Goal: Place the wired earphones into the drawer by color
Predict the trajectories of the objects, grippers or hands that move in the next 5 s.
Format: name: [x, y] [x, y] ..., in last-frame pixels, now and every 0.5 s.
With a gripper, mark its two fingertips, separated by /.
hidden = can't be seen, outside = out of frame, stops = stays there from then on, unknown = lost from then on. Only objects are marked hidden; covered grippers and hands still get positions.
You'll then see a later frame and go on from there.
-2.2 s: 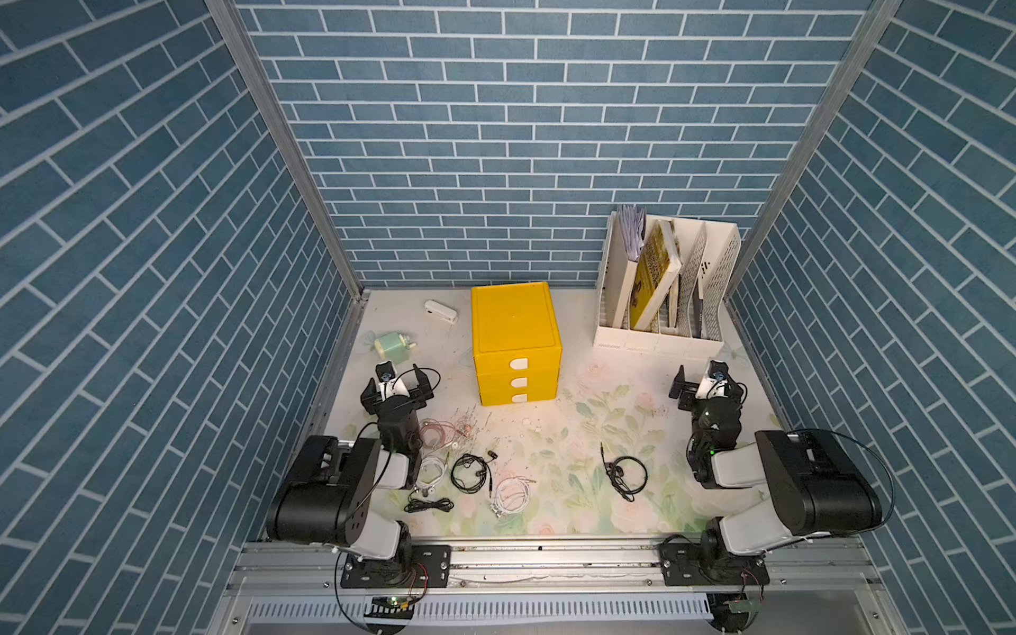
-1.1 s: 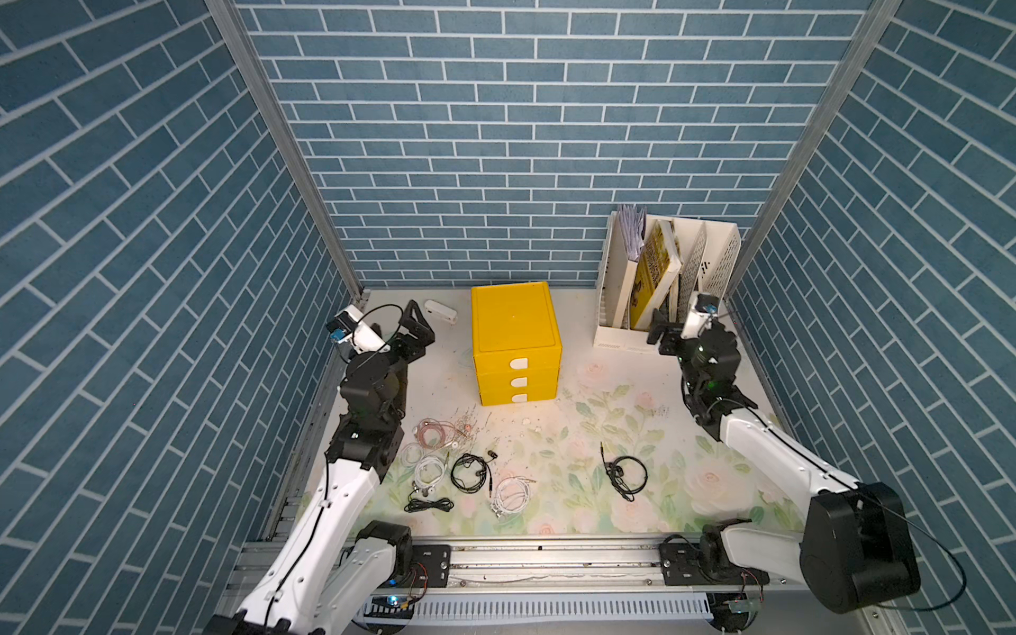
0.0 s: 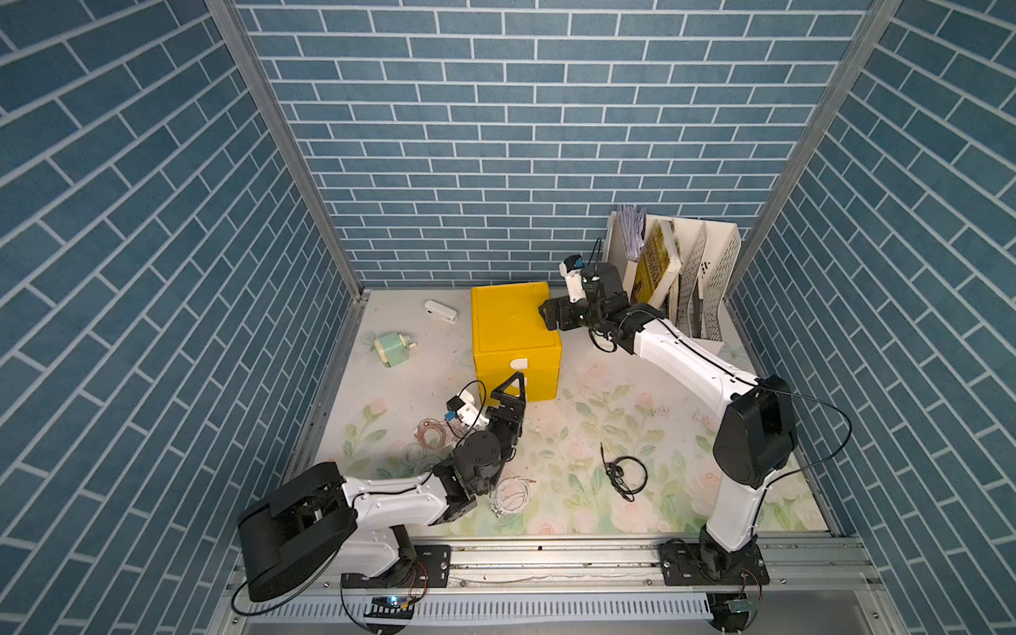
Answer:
left gripper: [495, 391]/[522, 373] [501, 369]/[525, 353] [507, 361]/[527, 349] [517, 353]/[529, 347] [524, 360]/[531, 356] [531, 386]/[538, 382] [528, 405]/[542, 398] [524, 424]/[543, 418] [524, 458]/[542, 459] [514, 489]/[531, 491] [510, 501]/[524, 502]
right gripper: [540, 306]/[548, 325] [538, 308]/[548, 327] [539, 306]/[549, 326] [540, 305]/[549, 325] [541, 305]/[549, 325] [541, 305]/[549, 325] [545, 306]/[552, 327] [565, 319]/[574, 342] [590, 344]/[602, 370] [589, 357]/[602, 383] [589, 358]/[602, 383]

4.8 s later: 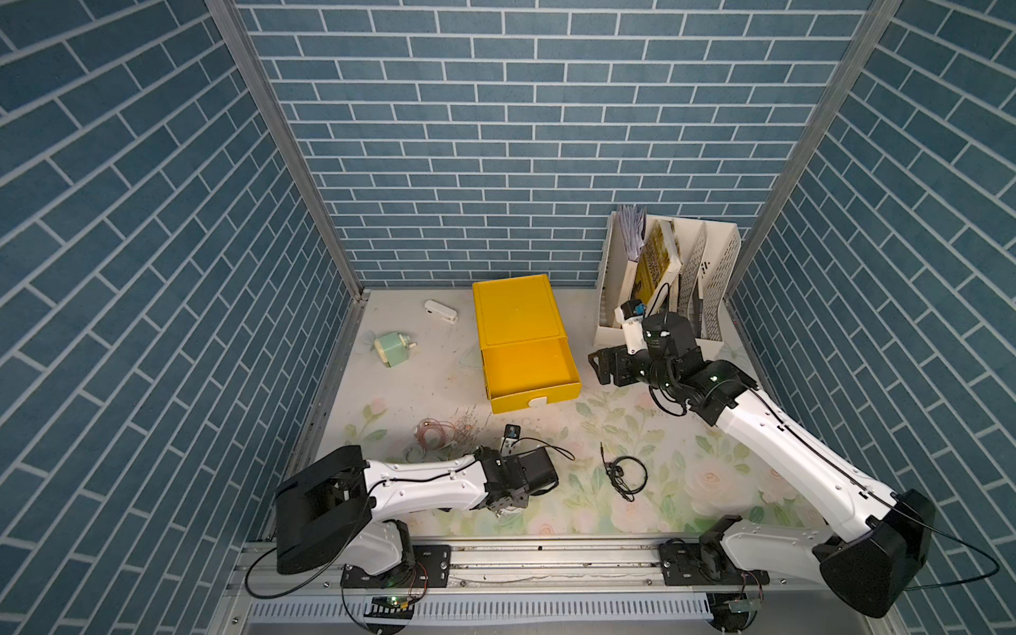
coiled white earphones: [511, 497] [511, 497] [516, 495] hidden [547, 456] [546, 452] [544, 452] [544, 451] [543, 446] [544, 416] [545, 381]
left gripper: [508, 500]/[525, 502] [513, 502]/[521, 503] [519, 500]/[525, 502] [534, 480]/[540, 482] [530, 460]/[534, 463] [529, 456]/[533, 459] [529, 456]/[534, 459] [530, 453]/[534, 460] [529, 438]/[527, 464] [515, 437]/[515, 465] [498, 440]/[502, 465]
right gripper: [589, 357]/[602, 383] [589, 359]/[602, 384] [587, 359]/[602, 384] [586, 367]/[605, 394] [584, 393]/[598, 420] [577, 423]/[566, 443] [557, 434]/[549, 453] [549, 441]/[547, 447] [547, 437]/[546, 442] [548, 408]/[548, 413] [550, 373]/[551, 378]

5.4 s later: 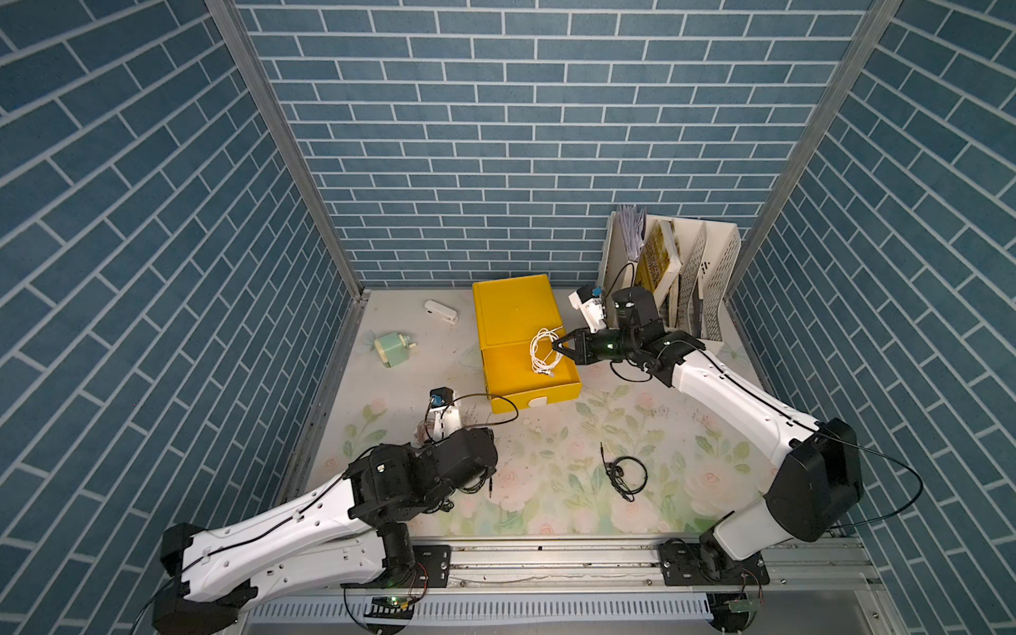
coiled white earphones: hidden hidden [429, 473] [429, 473] [429, 473] [429, 473] [432, 466] [440, 423] [453, 387] [466, 383] [471, 385]
left gripper: [483, 443]/[491, 465] [463, 440]/[478, 456] [438, 442]/[456, 452] [424, 456]/[444, 462] [416, 475]/[437, 478] [420, 478]/[429, 480] [426, 471]/[432, 472] [430, 429]/[435, 434] [438, 387]/[441, 392] [450, 381]/[453, 384] [457, 381]/[460, 384]
right gripper: [552, 343]/[554, 348] [552, 343]/[554, 350] [554, 337]/[556, 346] [555, 338]/[558, 347] [557, 343]/[560, 351] [556, 345]/[559, 353] [556, 346]/[559, 354] [553, 337]/[556, 346] [550, 318]/[540, 332] [509, 324]/[498, 342] [488, 340]/[480, 360]

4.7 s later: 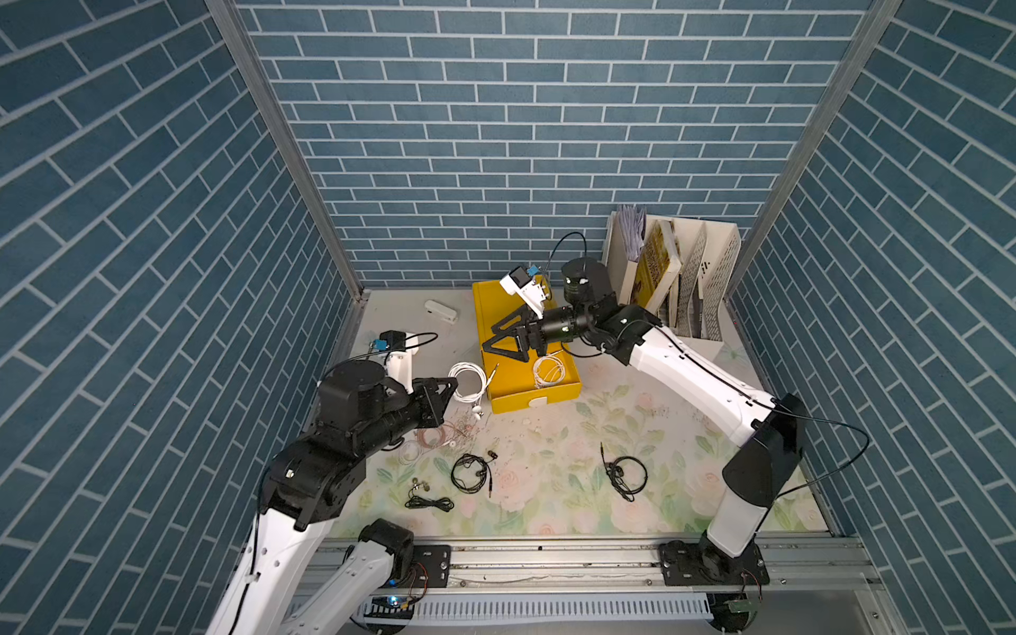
coiled white earphones: [470, 384] [472, 386] [474, 384] [478, 382] [493, 370] [530, 352] [538, 359] [546, 365] stops
left gripper: [454, 381]/[457, 384] [459, 381]/[462, 384] [461, 378]/[464, 383] [466, 377]/[466, 387] [474, 371]/[464, 402] [471, 364]/[462, 396] [468, 369]/[461, 400] [459, 376]/[460, 405] [444, 378]/[456, 406] [411, 397]/[430, 419] [408, 408]/[427, 427]
right gripper: [492, 329]/[483, 348] [486, 346]/[479, 367] [488, 359]/[482, 376] [482, 369]/[481, 375] [497, 356]/[497, 361] [535, 340]/[535, 344] [541, 347]/[541, 352] [546, 351]/[548, 357] [548, 351]/[549, 359] [549, 344]/[552, 352] [558, 343]/[562, 351]

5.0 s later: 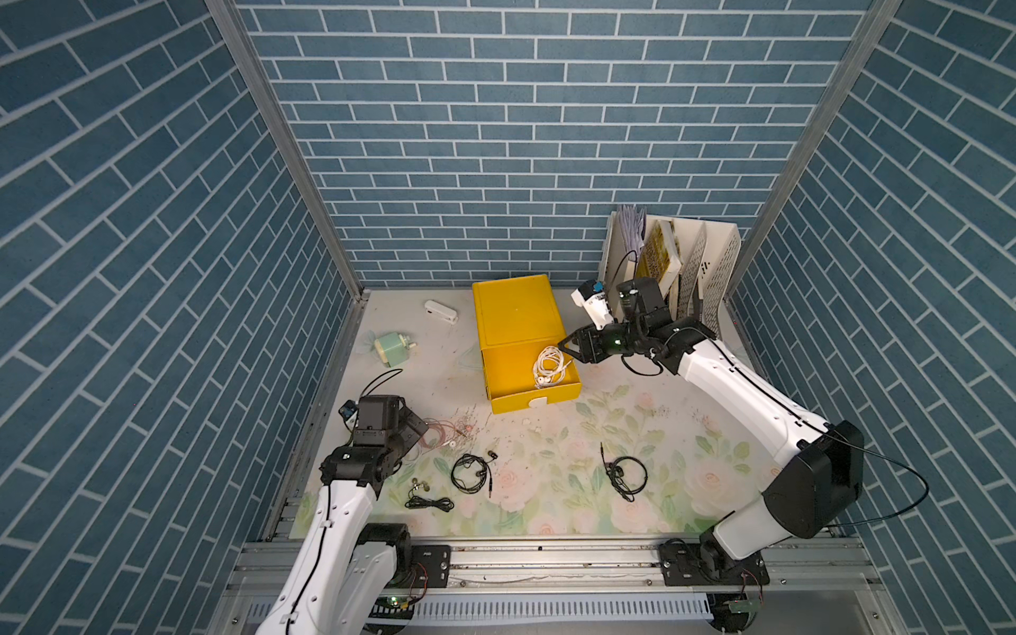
right gripper: [559, 343]/[562, 351] [550, 349]/[556, 358] [540, 352]/[547, 362] [538, 344]/[550, 356] [541, 333]/[557, 348] [543, 326]/[564, 344] [544, 343]/[567, 361] [549, 356]/[571, 374] stops

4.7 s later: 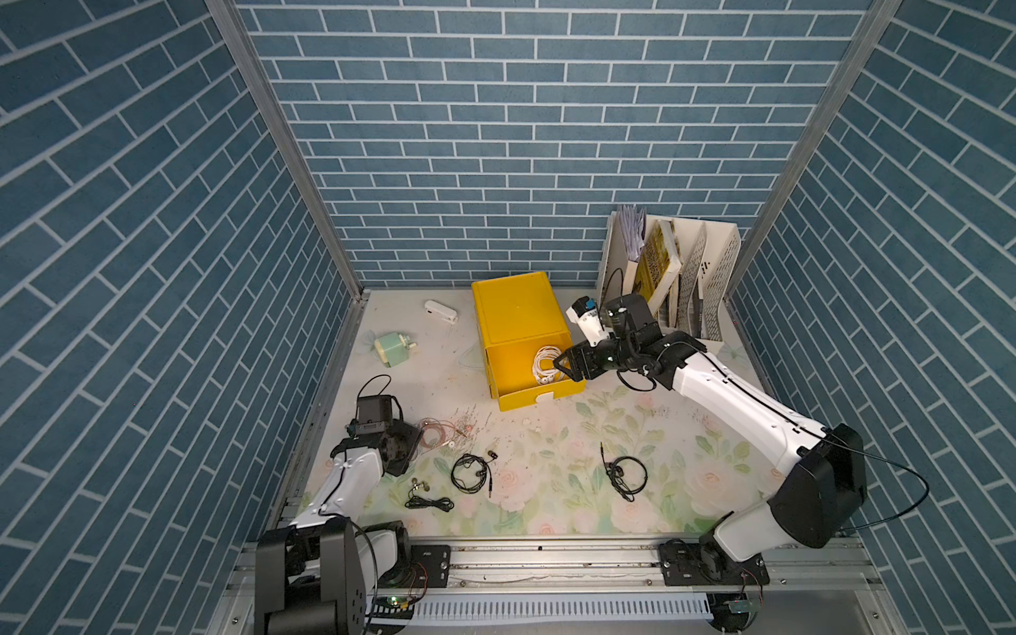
thin white earbuds: hidden hidden hidden hidden [400, 449] [400, 449] [400, 447] [398, 442] [406, 406] [442, 361] [482, 353]
left gripper: [405, 424]/[422, 430] [402, 427]/[418, 434] [402, 427]/[416, 436] [402, 427]/[416, 437] [402, 424]/[415, 432] [403, 420]/[416, 426] [409, 419]/[414, 423] [406, 413]/[411, 418] [404, 386]/[407, 391] [436, 344]/[439, 349] [476, 336]/[479, 341]
right gripper: [554, 362]/[575, 379] [554, 362]/[575, 379] [554, 362]/[575, 379] [554, 362]/[575, 379] [553, 365]/[574, 383] [552, 367]/[573, 384] [551, 365]/[571, 383] [550, 365]/[570, 381] [551, 360]/[570, 377] [568, 332]/[551, 350] [558, 328]/[547, 344]

